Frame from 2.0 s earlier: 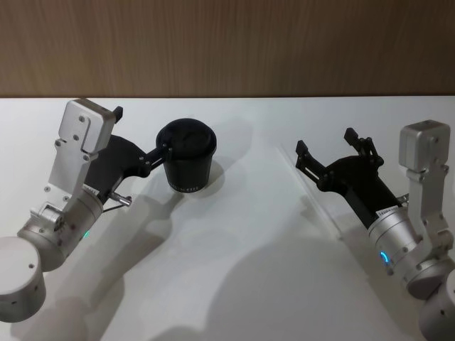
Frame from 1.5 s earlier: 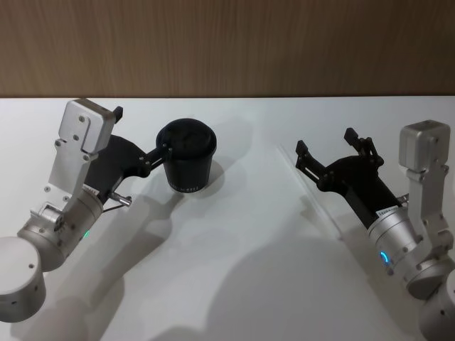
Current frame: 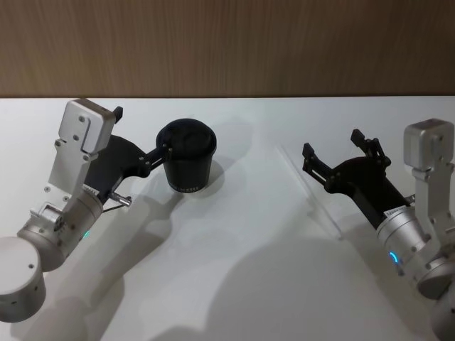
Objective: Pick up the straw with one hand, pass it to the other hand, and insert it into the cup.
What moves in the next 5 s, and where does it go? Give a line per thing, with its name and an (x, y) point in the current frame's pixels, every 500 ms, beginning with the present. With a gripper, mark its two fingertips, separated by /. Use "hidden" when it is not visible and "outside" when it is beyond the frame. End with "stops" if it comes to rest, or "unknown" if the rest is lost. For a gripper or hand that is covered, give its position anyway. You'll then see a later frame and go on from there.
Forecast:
robot's right gripper: (308, 147)/(355, 133) (309, 173)/(354, 155) (305, 196)/(347, 177) (304, 197)/(344, 179) (302, 193)/(342, 175) (304, 194)/(343, 178) (304, 197)/(342, 182) (303, 202)/(333, 189) (303, 204)/(329, 192) (305, 201)/(327, 191) (313, 197)/(324, 192)

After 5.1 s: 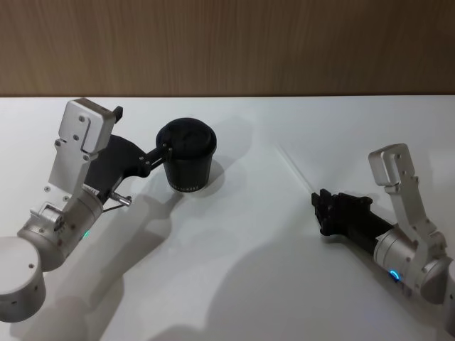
translucent white straw: (310, 190) (307, 194) (307, 155) (302, 116) (275, 72) (243, 60) (218, 58) (203, 57) (198, 58) stops
robot's left gripper: (121, 109)/(168, 134) (121, 109)/(168, 134) (121, 109)/(168, 134) (121, 109)/(168, 134) (121, 109)/(168, 134) (121, 109)/(168, 134) (121, 109)/(168, 134) (121, 104)/(169, 129) (137, 81)/(185, 111) (146, 52)/(194, 86) (129, 33)/(175, 67)
robot's right gripper: (315, 196)/(322, 193) (317, 198)/(318, 197) (321, 174)/(322, 173) (317, 130)/(319, 129) (290, 93)/(291, 93) (261, 82)/(262, 81) (234, 78)/(235, 77) (221, 77)/(222, 76) (216, 78)/(217, 77) stops

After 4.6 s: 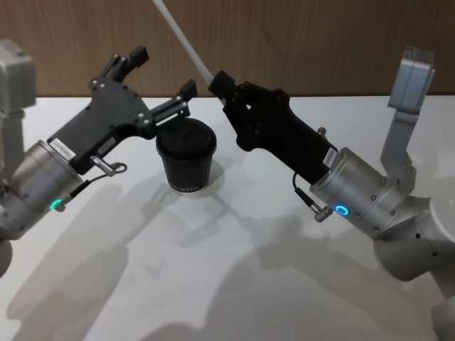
translucent white straw: (196, 58) (196, 58) (196, 58) (196, 58) (196, 58) (196, 58) (196, 58) (195, 58) (191, 57) (182, 56) (170, 58)
robot's left gripper: (144, 47)/(192, 81) (126, 30)/(172, 65) (126, 25)/(166, 57) (146, 24)/(177, 46) (161, 13)/(187, 26) (176, 11)/(198, 15) (188, 10)/(205, 11) (194, 8)/(201, 9) (192, 11)/(194, 11) (185, 11)/(186, 11) (174, 11)/(175, 11)
robot's right gripper: (215, 77)/(216, 77) (215, 78)/(216, 77) (215, 77)/(216, 77) (215, 78)/(216, 77) (215, 78)/(216, 77) (215, 78)/(216, 77) (215, 78)/(216, 77) (215, 78)/(216, 77) (215, 78)/(216, 77) (205, 80)/(218, 68) (196, 87)/(226, 62)

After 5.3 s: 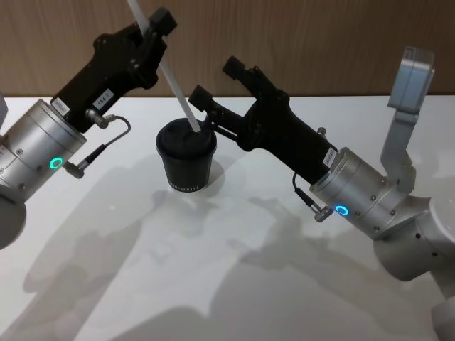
translucent white straw: (163, 62) (151, 63) (157, 63) (160, 63) (158, 63) (158, 65) (159, 65) (157, 62) (155, 60) (156, 63) (160, 82)
robot's left gripper: (166, 13)/(167, 14) (161, 24)/(162, 25) (171, 33)/(172, 34) (172, 34)/(174, 35) (170, 36)/(171, 37) (170, 39)/(171, 40) (168, 39)/(169, 40) (166, 35)/(167, 35) (164, 32)/(166, 33) (166, 37)/(168, 38) (168, 41)/(170, 42)

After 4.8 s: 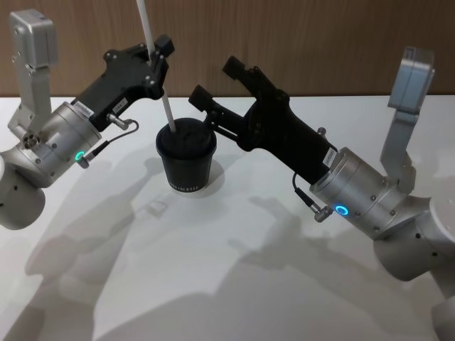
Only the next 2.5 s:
translucent white straw: (157, 65) (164, 108) (166, 119) stops
robot's left gripper: (167, 39)/(169, 40) (171, 44)/(181, 50) (165, 46)/(194, 62) (143, 53)/(186, 76) (129, 66)/(174, 89) (123, 78)/(169, 101)
robot's right gripper: (194, 90)/(229, 61) (194, 90)/(228, 61) (194, 91)/(228, 62) (193, 106)/(228, 76) (194, 120)/(231, 92) (216, 129)/(254, 104)

